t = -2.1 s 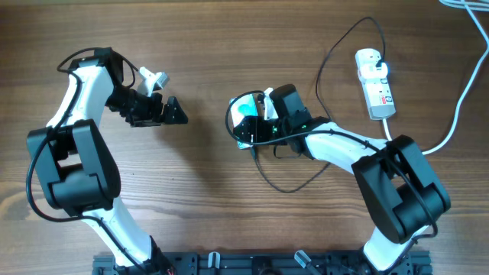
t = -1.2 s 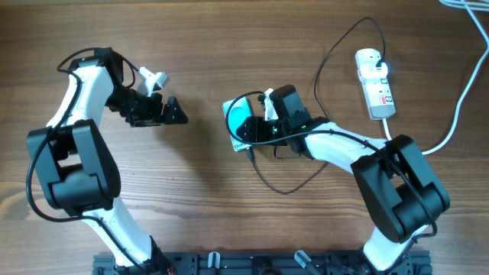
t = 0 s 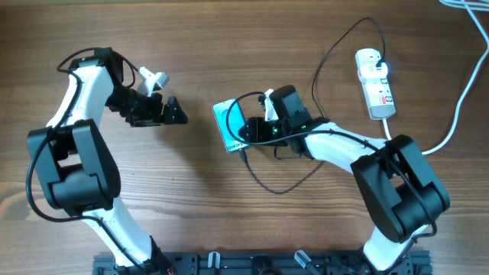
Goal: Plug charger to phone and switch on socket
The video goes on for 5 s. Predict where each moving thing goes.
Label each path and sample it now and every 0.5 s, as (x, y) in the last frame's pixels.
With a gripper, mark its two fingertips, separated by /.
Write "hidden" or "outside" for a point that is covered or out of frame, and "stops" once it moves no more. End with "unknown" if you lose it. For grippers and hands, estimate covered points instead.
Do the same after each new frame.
robot's right gripper: (240, 133)/(254, 134) (238, 109)/(269, 114) (335, 82)/(375, 93) (380, 79)/(421, 88) (367, 94)/(405, 95) (371, 82)/(409, 80) (381, 80)/(418, 85) (379, 82)/(416, 83) (374, 86)/(408, 91) (388, 85)/(421, 96) (387, 80)/(420, 91)

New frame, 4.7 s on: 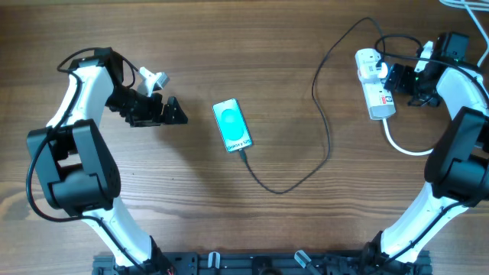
robot's right gripper: (387, 83)/(419, 94) (387, 80)/(419, 90) (385, 80)/(416, 91) (387, 81)/(419, 92) (391, 87)/(424, 97) (394, 80)/(428, 90) (387, 82)/(420, 92) (387, 80)/(421, 90) (384, 81)/(416, 91) (383, 81)/(415, 91) (377, 83)/(408, 91)

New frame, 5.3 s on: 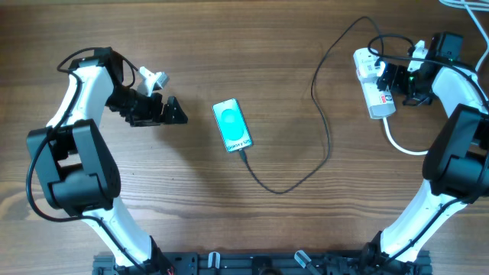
robot's left gripper: (162, 122)/(186, 120) (162, 122)/(186, 120) (162, 121)/(186, 119) (162, 121)/(186, 119) (162, 121)/(186, 119) (162, 121)/(186, 119) (162, 121)/(186, 119) (141, 89)/(175, 104) (159, 86)/(192, 107) (187, 129)/(214, 151) (188, 164)/(215, 182)
robot's right gripper: (378, 82)/(409, 92) (368, 87)/(398, 94) (376, 77)/(408, 83) stops

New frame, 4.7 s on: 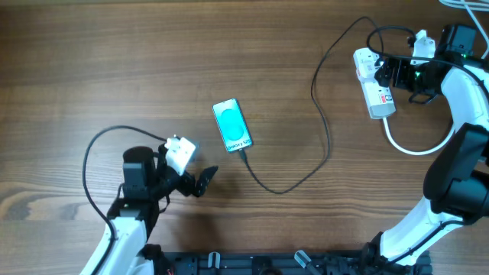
robot's left gripper: (188, 148)/(215, 168) (187, 172)/(214, 190) (175, 153)/(207, 171) (126, 145)/(168, 146) stops
robot's right gripper: (376, 76)/(408, 81) (376, 76)/(408, 81) (376, 76)/(408, 81) (376, 76)/(408, 81) (376, 76)/(408, 81) (376, 76)/(408, 81) (376, 76)/(408, 81) (375, 77)/(407, 82) (408, 41)/(452, 42) (433, 36)/outside (422, 60)/(478, 59)

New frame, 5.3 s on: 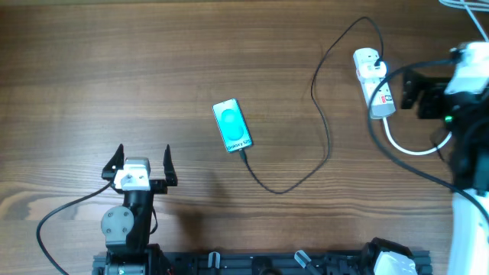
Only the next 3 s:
robot's right gripper: (400, 73)/(448, 70) (328, 137)/(363, 121) (322, 164)/(355, 151) (319, 161)/(353, 143) (322, 158)/(360, 137) stops

